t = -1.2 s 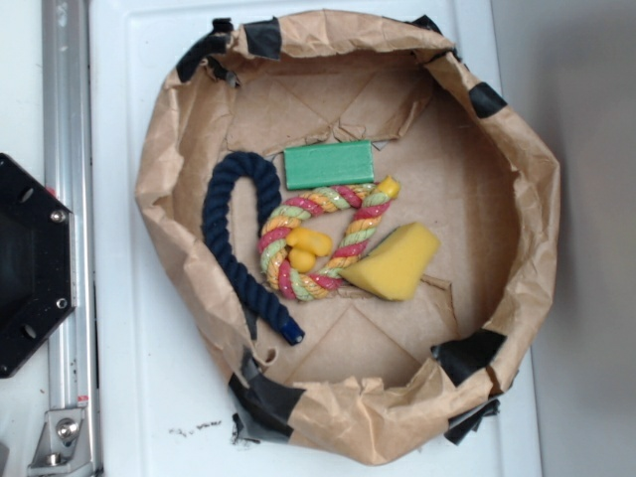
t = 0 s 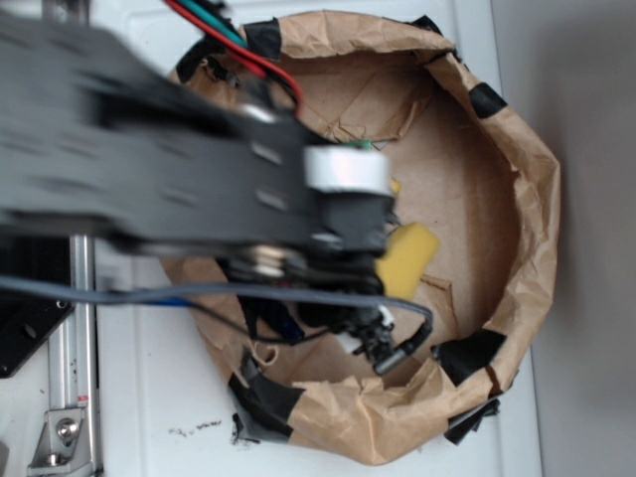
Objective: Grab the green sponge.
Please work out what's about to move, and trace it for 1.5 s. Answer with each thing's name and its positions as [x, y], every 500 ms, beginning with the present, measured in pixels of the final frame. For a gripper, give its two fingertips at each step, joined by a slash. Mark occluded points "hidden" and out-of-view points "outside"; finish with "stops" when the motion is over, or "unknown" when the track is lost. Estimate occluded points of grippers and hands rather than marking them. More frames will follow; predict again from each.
black robot gripper: [346, 336]/[266, 164] [401, 332]/[347, 176] [419, 307]/[382, 210] [392, 280]/[371, 236]

